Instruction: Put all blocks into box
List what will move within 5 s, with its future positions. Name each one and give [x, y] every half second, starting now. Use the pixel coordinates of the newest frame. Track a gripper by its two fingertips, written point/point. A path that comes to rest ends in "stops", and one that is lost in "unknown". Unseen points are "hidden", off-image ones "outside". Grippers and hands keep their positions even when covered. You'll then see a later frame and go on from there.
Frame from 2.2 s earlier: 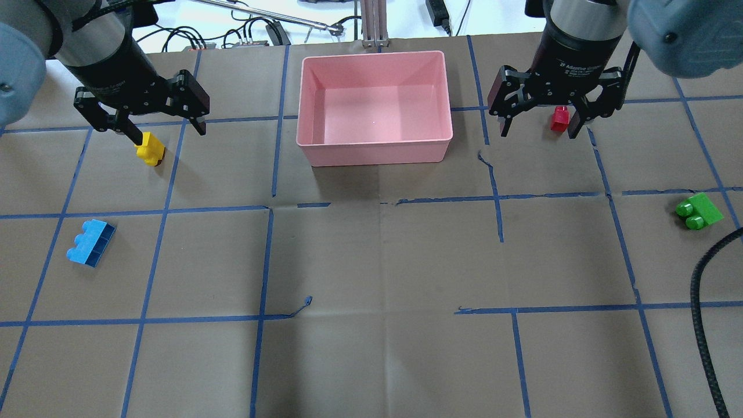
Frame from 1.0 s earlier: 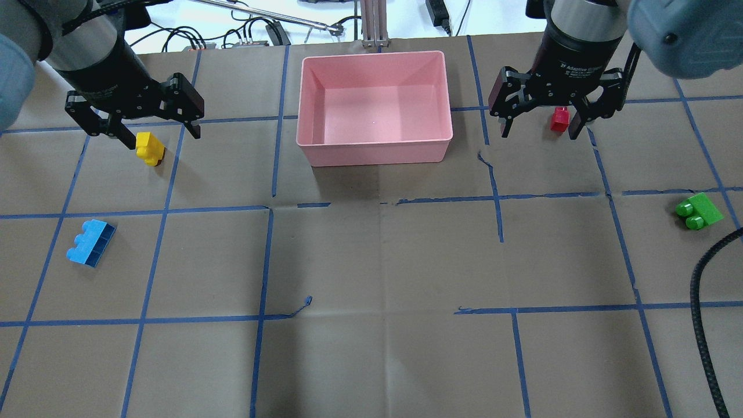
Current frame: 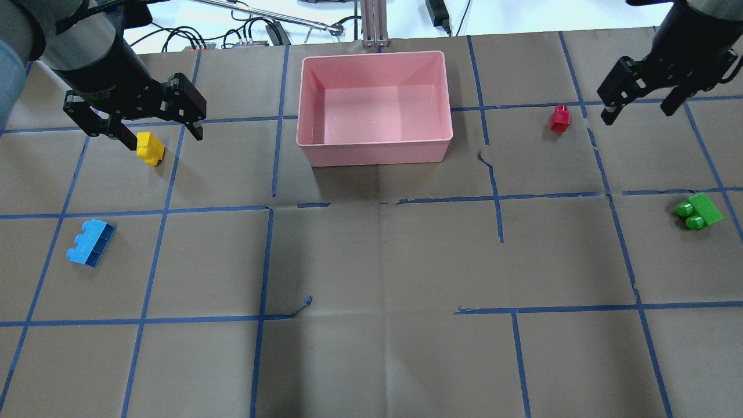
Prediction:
blue block: [91, 243] [91, 243] [91, 243] [91, 243] [91, 243] [91, 243] [91, 243] [92, 242] [95, 241] [109, 220] [127, 197]
green block: [699, 211] [699, 211] [699, 211] [699, 211] [699, 211] [699, 211] [704, 206] [711, 180] [712, 131] [630, 102] [534, 82]
robot's left gripper: [139, 145]/[198, 135] [135, 145]/[194, 136] [90, 158]/[146, 154] [75, 173]/[120, 177] [72, 191]/[110, 202] [74, 217]/[107, 229] [72, 228]/[104, 240] [77, 234]/[107, 245] [89, 238]/[106, 245] [103, 226]/[109, 228] [127, 202]/[133, 203]
robot's right gripper: [608, 122]/[664, 113] [710, 129]/outside [727, 163]/outside [694, 199]/[724, 182] [681, 215]/[710, 198] [687, 222]/[713, 208] [692, 222]/[711, 212] [710, 196]/[731, 185] [697, 141]/[723, 132] [616, 100]/[647, 96] [512, 89]/[546, 90]

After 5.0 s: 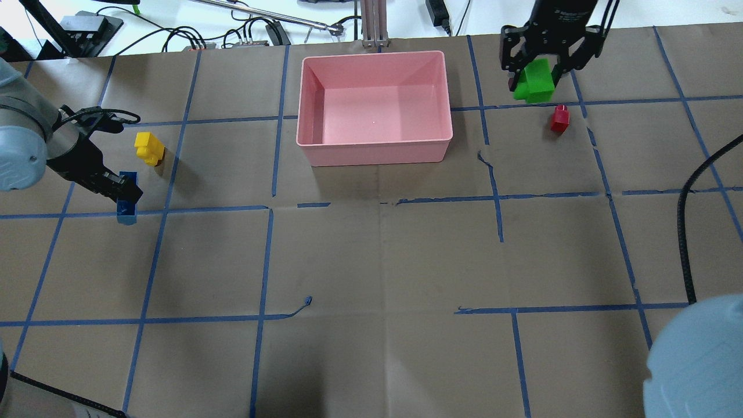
blue block: [127, 197] [174, 160] [232, 123] [315, 103] [374, 123] [381, 125] [387, 128] stops
green block: [534, 82] [517, 86] [505, 89] [505, 89] [500, 88] [475, 80] [451, 71] [411, 87] [401, 105] [401, 120] [401, 120]
robot's left gripper: [127, 202]/[133, 203] [161, 161]/[168, 161] [221, 123]/[228, 121] [303, 92]/[308, 89] [321, 94]/[344, 82] [274, 96]/[309, 81] [188, 104]/[226, 99] [128, 119]/[167, 117] [124, 130]/[161, 130] [129, 146]/[161, 146] [143, 145]/[157, 145]
robot's right gripper: [512, 89]/[546, 90] [484, 95]/[519, 96] [483, 96]/[518, 98] [483, 97]/[518, 98] [484, 97]/[519, 98] [481, 91]/[516, 93] [440, 74]/[472, 79] [388, 90]/[416, 95] [381, 97]/[413, 104] [391, 70]/[434, 78] [478, 51]/[521, 57]

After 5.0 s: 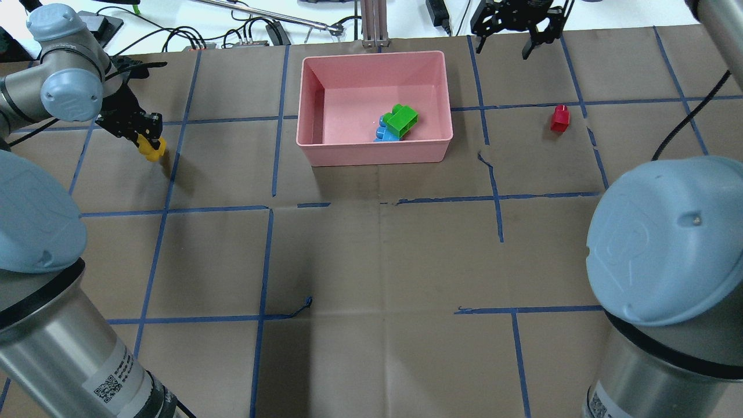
yellow block: [151, 146] [188, 112] [274, 88] [324, 106] [328, 122] stops
red block: [560, 118] [560, 118] [560, 118] [560, 118] [560, 118] [567, 117] [578, 94] [535, 66] [463, 77] [389, 99] [382, 95]
robot's left gripper: [143, 145]/[157, 145] [181, 111]/[195, 111] [266, 86]/[280, 84] [318, 96]/[334, 94] [298, 92]/[338, 88] [260, 107]/[307, 106] [214, 128]/[270, 126] [192, 125]/[251, 123] stops
robot's right gripper: [478, 51]/[521, 57] [545, 79]/[586, 84] [542, 107]/[580, 112] [540, 112]/[576, 116] [548, 120]/[576, 122] [558, 123]/[572, 124] [567, 102]/[583, 103] [531, 72]/[549, 73] [414, 85]/[431, 89] [380, 105]/[406, 112] [373, 102]/[415, 110]

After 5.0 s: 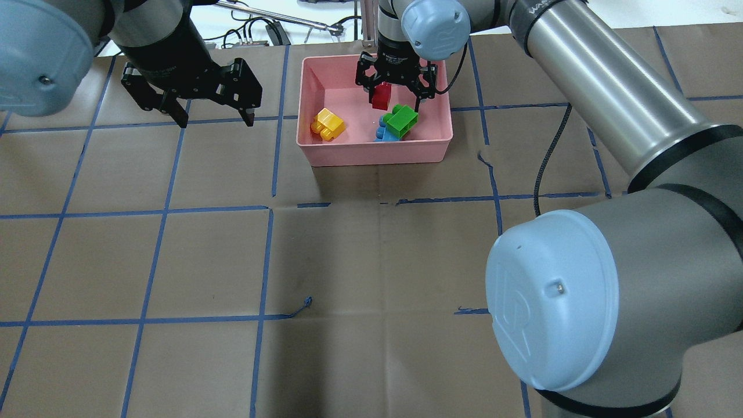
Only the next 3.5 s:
red block: [382, 95] [387, 104] [393, 114] [397, 121] stops
robot's right gripper: [373, 102]/[415, 110] [384, 119]/[424, 112] [393, 113]/[434, 110] [400, 102]/[443, 104] [446, 85]/[496, 86] [492, 114]/[550, 116] [508, 130]/[571, 134] [507, 132]/[571, 136]

